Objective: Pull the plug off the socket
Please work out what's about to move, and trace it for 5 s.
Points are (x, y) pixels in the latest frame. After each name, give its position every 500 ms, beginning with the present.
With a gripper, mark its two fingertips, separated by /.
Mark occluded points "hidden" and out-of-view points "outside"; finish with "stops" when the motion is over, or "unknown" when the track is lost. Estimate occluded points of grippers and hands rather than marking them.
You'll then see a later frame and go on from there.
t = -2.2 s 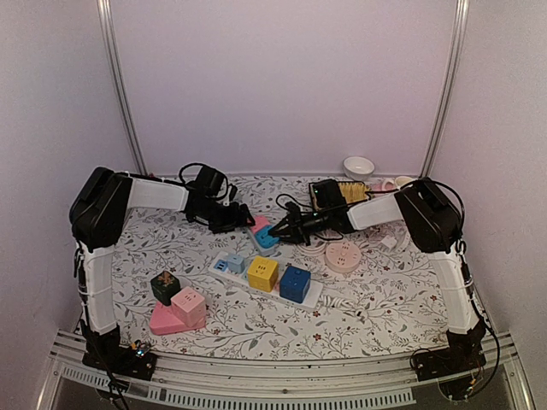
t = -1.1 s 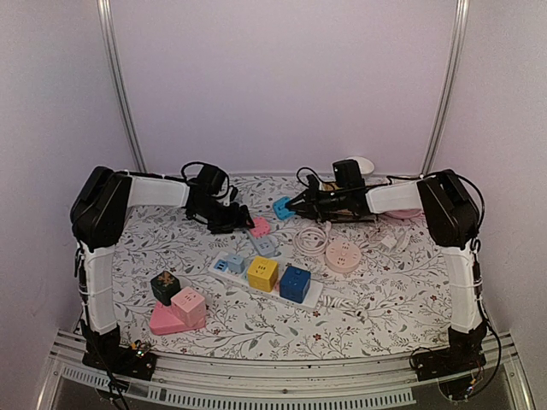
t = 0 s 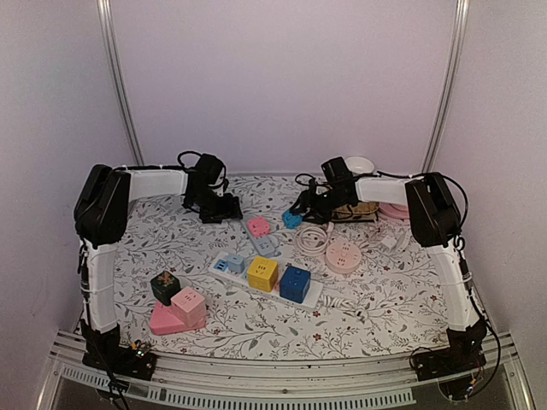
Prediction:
robot's left gripper: (221, 221)/(241, 217) (221, 226)/(241, 223) (230, 227)/(249, 225) (232, 228)/(252, 226) (232, 228)/(252, 226) (229, 230)/(249, 228) (224, 224)/(245, 220) (229, 227)/(249, 223) (232, 227)/(252, 224) (229, 233)/(249, 231) (230, 233)/(251, 231)
robot's right gripper: (292, 211)/(304, 219) (284, 205)/(299, 213) (267, 221)/(281, 228) (264, 223)/(273, 229) (265, 221)/(270, 224) (262, 222)/(265, 223) (266, 228)/(268, 230) stops

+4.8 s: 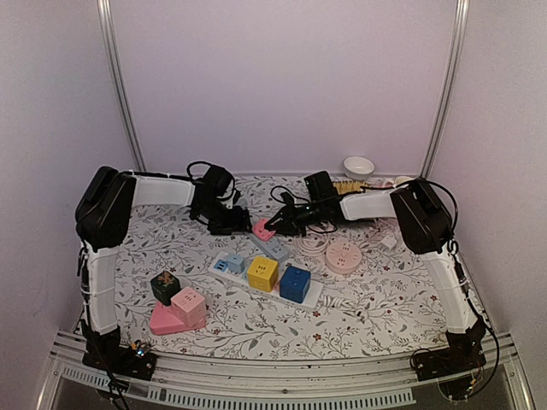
flat pink plug adapter: (264, 229) (264, 226) (264, 226) (264, 225) (272, 206) (289, 218) (283, 226) (285, 235) stops
robot's left gripper: (231, 234)/(251, 232) (230, 232)/(251, 230) (231, 231)/(251, 230) (232, 230)/(252, 229) (232, 234)/(253, 232) (231, 234)/(252, 233) (227, 217)/(248, 215) (223, 221)/(245, 216) (228, 235)/(253, 230) (227, 253)/(252, 251) (235, 261)/(261, 261)
robot's right gripper: (267, 227)/(269, 229) (267, 224)/(269, 227) (267, 223)/(269, 226) (268, 221)/(269, 225) (271, 188)/(271, 192) (291, 218)/(294, 220) (283, 226)/(287, 228) (278, 235)/(294, 238) (295, 228)/(318, 226) (294, 268)/(316, 255) (288, 289)/(307, 269)

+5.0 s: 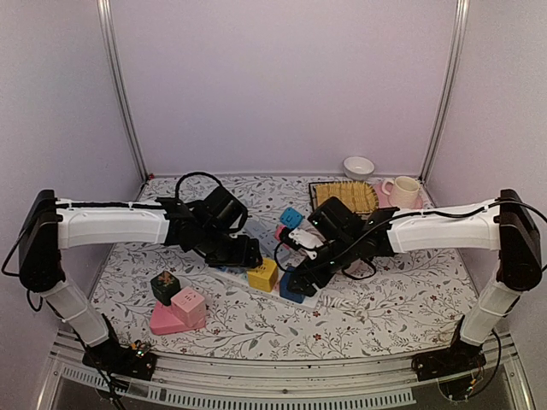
dark blue cube plug: (295, 284) (294, 284) (294, 284) (296, 284) (298, 283) (320, 274) (351, 273) (381, 273) (388, 273) (394, 273) (396, 273)
robot's left gripper: (235, 262)/(262, 262) (237, 268)/(264, 268) (237, 272)/(264, 271) (241, 277)/(267, 274) (243, 278)/(269, 275) (244, 277)/(270, 274) (243, 270)/(270, 271) (242, 271)/(270, 274) (240, 270)/(268, 274) (238, 271)/(266, 275) (222, 266)/(250, 266)
robot's right gripper: (288, 290)/(306, 270) (288, 292)/(299, 277) (287, 292)/(299, 276) (291, 292)/(303, 276) (292, 287)/(305, 273) (292, 254)/(308, 240) (362, 260)/(379, 261) (377, 264)/(391, 274) (381, 258)/(401, 272) (386, 250)/(407, 262) (343, 237)/(368, 238)

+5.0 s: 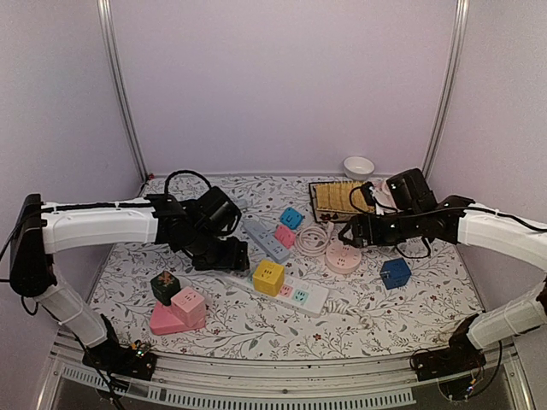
yellow cube plug: (268, 278) (268, 278) (268, 278) (268, 278) (268, 278) (267, 278) (264, 269) (283, 261) (340, 266) (350, 283) (362, 284)
robot's left gripper: (220, 266)/(248, 265) (210, 263)/(237, 258) (213, 264)/(240, 259) (216, 265)/(242, 259) (212, 268)/(238, 261) (212, 271)/(237, 264) (217, 273)/(242, 266) (216, 272)/(242, 266) (214, 267)/(241, 264) (212, 256)/(240, 253) (216, 256)/(245, 256)
robot's right gripper: (339, 237)/(363, 237) (279, 261)/(302, 244) (261, 283)/(278, 260) (258, 287)/(272, 267) (255, 287)/(268, 268) (256, 287)/(267, 270) (255, 281)/(267, 264) (261, 253)/(277, 240) (332, 265)/(349, 263) (339, 278)/(360, 282) (348, 278)/(376, 285)

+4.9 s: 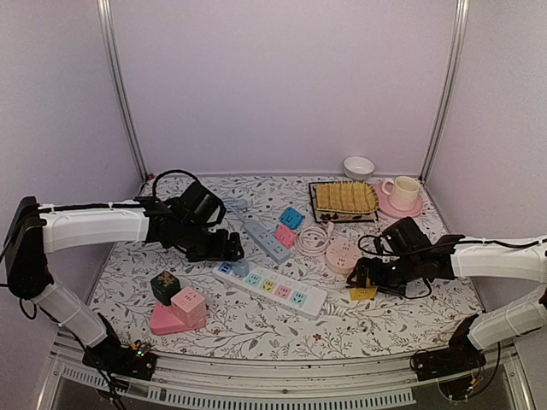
small light blue plug: (240, 267) (240, 267) (240, 267) hidden hidden (196, 243) hidden hidden (218, 249) hidden hidden
light pink cube plug: (188, 306) (188, 306) (188, 306) (188, 306) (188, 306) (188, 306) (188, 306) (188, 306) (191, 301) (199, 295) (208, 285)
dark green cube plug: (165, 287) (165, 287) (165, 287) (165, 287) (165, 287) (165, 287) (165, 287) (165, 287) (166, 287) (175, 284) (182, 277)
pink triangular socket: (174, 318) (174, 318) (174, 318) (174, 318) (174, 318) (174, 318) (174, 318) (174, 318) (176, 316) (185, 312) (194, 305)
robot's left gripper: (215, 256)/(244, 255) (227, 259)/(250, 264) (233, 264)/(250, 269) (236, 262)/(249, 267) (242, 239)/(256, 243) (190, 238)/(203, 235) (170, 237)/(199, 229) (137, 263)/(166, 248) (145, 288)/(165, 275) (162, 286)/(178, 275) (168, 284)/(183, 273)
robot's right gripper: (348, 281)/(376, 288) (315, 270)/(335, 271) (275, 276)/(282, 277) (264, 280)/(266, 280) (264, 280)/(265, 281) (257, 270)/(268, 270) (193, 289)/(217, 270) (181, 316)/(203, 293) (187, 311)/(202, 297) (195, 303)/(210, 290) (203, 296)/(217, 283)

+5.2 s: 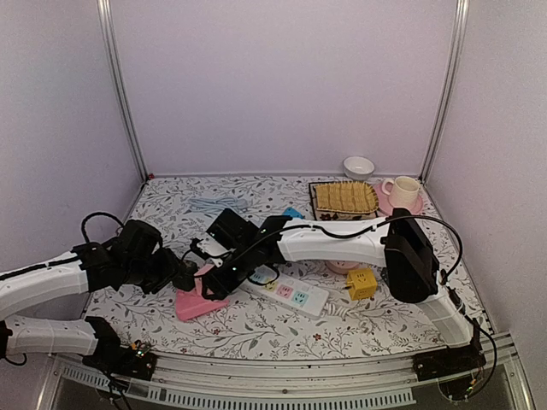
light pink cube plug: (211, 281) (211, 265) (215, 219) (237, 243) (242, 242) (243, 242) (243, 242) (243, 242) hidden hidden (243, 242)
dark green cube plug: (185, 275) (187, 275) (189, 278) (188, 282) (191, 284) (195, 286) (196, 286) (185, 280) (185, 282) (190, 284) (197, 285)
pink triangular socket: (197, 303) (202, 302) (204, 304) (203, 308) (206, 309) (211, 312) (212, 313) (200, 307) (198, 309) (202, 311) (206, 307)
robot's left gripper: (171, 283)/(185, 272) (174, 286)/(189, 275) (172, 286)/(191, 275) (164, 272)/(194, 269) (178, 277)/(201, 279) (193, 285)/(213, 286) (188, 281)/(208, 281) (177, 272)/(198, 276) (175, 285)/(194, 286) (190, 264)/(206, 265) (184, 268)/(198, 265)
robot's right gripper: (206, 290)/(221, 279) (210, 288)/(222, 273) (198, 191)/(214, 183) (223, 244)/(246, 238) (230, 258)/(256, 252) (216, 287)/(223, 285) (213, 305)/(214, 304) (210, 303)/(211, 303) (214, 306)/(214, 306) (222, 303)/(222, 303) (233, 300)/(235, 300)

